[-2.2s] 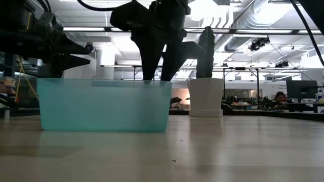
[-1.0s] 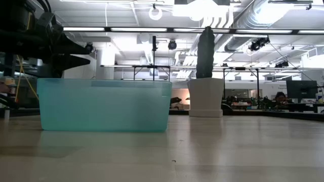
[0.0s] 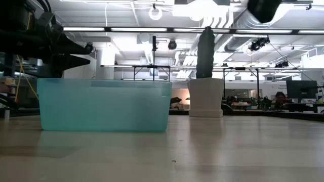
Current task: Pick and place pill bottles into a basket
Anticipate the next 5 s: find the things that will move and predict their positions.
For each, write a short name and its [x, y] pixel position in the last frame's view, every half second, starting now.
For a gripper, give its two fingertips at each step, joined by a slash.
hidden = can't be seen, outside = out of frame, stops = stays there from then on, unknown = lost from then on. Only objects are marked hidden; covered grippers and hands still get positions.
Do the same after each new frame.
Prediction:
white pill bottle: hidden hidden hidden hidden hidden hidden [255, 44] [169, 14] [163, 29] stops
robot's left gripper: [89, 63]/[89, 53] [89, 63]/[90, 52] [89, 63]/[90, 53] [89, 63]/[90, 53] [89, 63]/[90, 53] [89, 63]/[90, 53] [90, 62]/[90, 51] [92, 38]/[88, 24] [110, 23]/outside [144, 27]/[137, 10] [158, 41]/[155, 27]
robot's right gripper: outside outside outside outside outside outside [255, 36]/[249, 47] [164, 3]/[167, 16] [157, 20]/[161, 31] [157, 21]/[162, 33] [158, 22]/[162, 34]

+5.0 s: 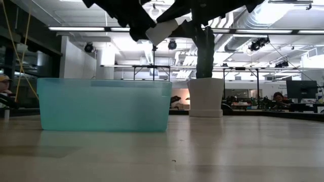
white pill bottle: [164, 31] [164, 31] [165, 34] [164, 31] [158, 20] [152, 10] [150, 3] hidden hidden hidden hidden
robot's left gripper: [158, 41]/[155, 27] [161, 49]/[159, 37] [165, 43]/[163, 31] [165, 41]/[162, 33] [163, 41]/[161, 34] [153, 25]/[152, 16] outside outside outside outside outside
robot's right gripper: [158, 22]/[162, 34] [158, 22]/[162, 34] [159, 25]/[164, 37] [158, 21]/[162, 33] [157, 19]/[162, 34] outside/[171, 17] outside outside outside/[166, 1] outside outside

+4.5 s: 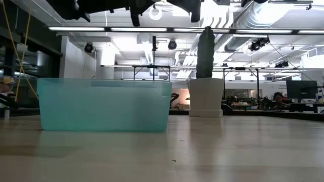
robot's left gripper: outside outside outside outside outside outside outside outside outside [164, 5]/outside [166, 7]/outside
robot's right gripper: outside outside outside outside outside outside outside outside outside/[166, 6] stops

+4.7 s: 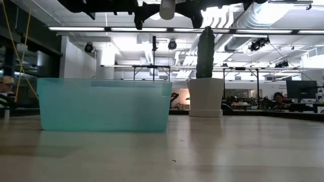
white pill bottle: [168, 5] [168, 6] [168, 7] [168, 8] [168, 7] [167, 6] [158, 7] [150, 9] [136, 35] [123, 62] hidden
robot's left gripper: [165, 7]/outside [171, 6]/outside [174, 7]/outside [173, 8]/outside [174, 7]/outside [174, 2]/outside outside [156, 6]/outside [137, 27]/[136, 17] [130, 56]/[131, 50] [131, 73]/[132, 68]
robot's right gripper: outside/[166, 7] outside/[166, 8] outside/[166, 8] outside/[166, 8] outside/[166, 8] outside/[166, 7] outside/[166, 6] [169, 5]/[169, 20] [176, 9]/[176, 23] [177, 12]/[177, 25] [177, 13]/[177, 26]

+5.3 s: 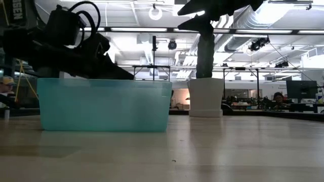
robot's left gripper: [133, 82]/[134, 78] [139, 90]/[140, 87] [139, 91]/[141, 88] [139, 91]/[141, 87] [143, 72]/[145, 61] [134, 13]/outside [113, 32]/[115, 28] [92, 73]/[104, 69] [80, 91]/[94, 91] [83, 99]/[96, 100] [82, 104]/[93, 105]

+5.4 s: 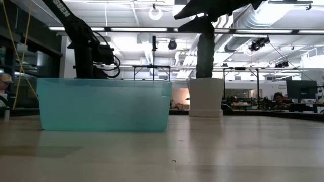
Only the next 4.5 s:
robot's left gripper: [84, 104]/[92, 105] [85, 104]/[93, 105] [86, 104]/[96, 105] [88, 103]/[97, 104] [95, 94]/[103, 93] [117, 62]/[123, 58] [115, 59]/[122, 53] [111, 84]/[117, 81] [109, 97]/[114, 97] [108, 98]/[113, 98]
robot's right gripper: [174, 18]/[177, 29] [174, 18]/[177, 29] [174, 18]/[177, 29] [174, 18]/[177, 29] [174, 18]/[177, 29] [176, 22]/[179, 33] stops

